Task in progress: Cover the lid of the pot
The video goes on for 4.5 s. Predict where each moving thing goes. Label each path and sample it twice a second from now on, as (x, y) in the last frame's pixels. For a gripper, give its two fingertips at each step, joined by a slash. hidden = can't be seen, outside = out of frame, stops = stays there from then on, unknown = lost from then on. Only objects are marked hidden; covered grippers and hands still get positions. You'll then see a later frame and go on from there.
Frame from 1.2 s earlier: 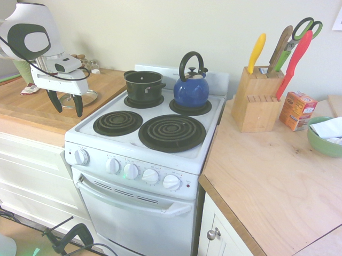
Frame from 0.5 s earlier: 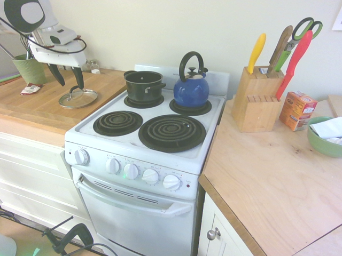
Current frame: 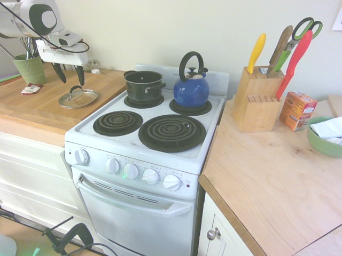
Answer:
glass pot lid: (78, 98) (78, 98) (78, 98) (78, 98) (78, 96) (87, 74) (113, 68) (136, 70) (143, 74) (143, 75)
gripper: (82, 83)/(66, 81) (86, 93)/(72, 91) (86, 93)/(74, 91) (84, 93)/(77, 92) (79, 92)/(77, 91) (86, 65)/(86, 65) (123, 52)/(123, 52) (139, 61)/(139, 61) (145, 65)/(145, 65) (146, 69)/(146, 69)

